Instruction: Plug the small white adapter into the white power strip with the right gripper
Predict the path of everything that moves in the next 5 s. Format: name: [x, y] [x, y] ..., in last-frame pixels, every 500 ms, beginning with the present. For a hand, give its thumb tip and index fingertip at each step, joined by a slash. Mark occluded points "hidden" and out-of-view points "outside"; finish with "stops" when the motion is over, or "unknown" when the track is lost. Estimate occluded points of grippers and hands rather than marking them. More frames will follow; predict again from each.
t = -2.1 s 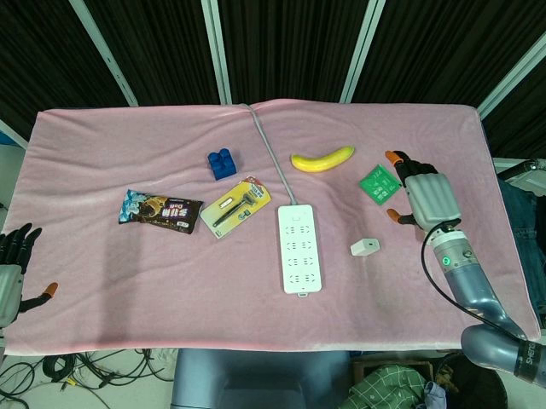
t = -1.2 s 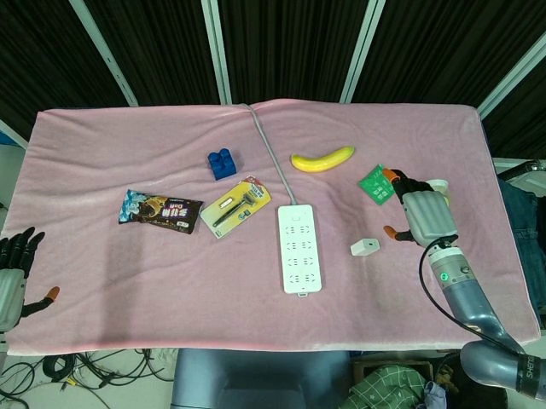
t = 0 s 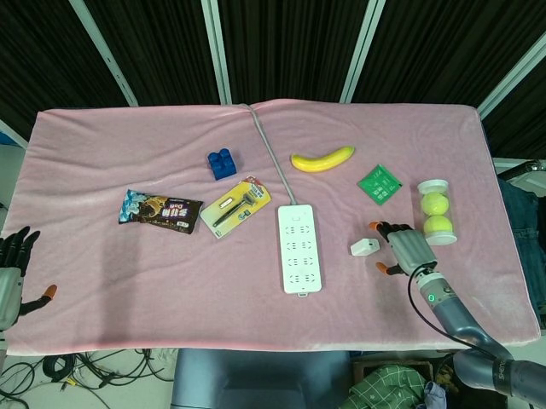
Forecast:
small white adapter: [365, 247] [365, 247] [365, 247] [360, 246] [339, 242] [317, 238] [312, 236] stops
right robot hand: [378, 264]/[371, 225] [367, 258]/[360, 236] [362, 256]/[357, 236] [355, 252]/[352, 234] [335, 250]/[327, 231] [315, 249]/[306, 232] [309, 247]/[302, 230] stops

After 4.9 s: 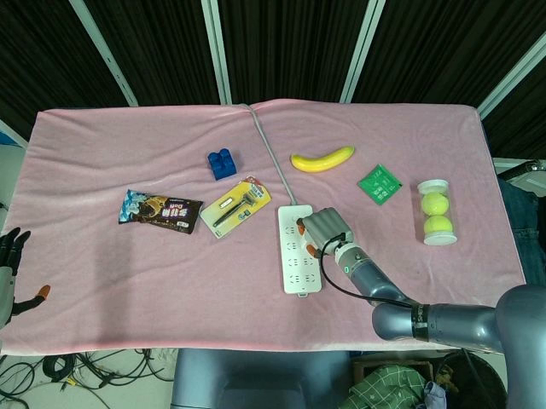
small white adapter: [311, 238] [311, 238] [312, 239] [312, 240] [313, 243] [312, 247] [310, 252] stops
white power strip: [299, 249] [299, 249] [300, 249] [300, 250] [301, 252] [300, 255] [300, 258] stops
right robot hand: [308, 246]/[301, 230] [308, 246]/[301, 230] [308, 247]/[302, 231] [309, 248]/[303, 231] [309, 251]/[303, 235] [309, 255]/[302, 239] [307, 259]/[300, 244] [308, 264]/[296, 243] [312, 269]/[290, 232] [336, 245]/[318, 199] [421, 254]/[415, 204]

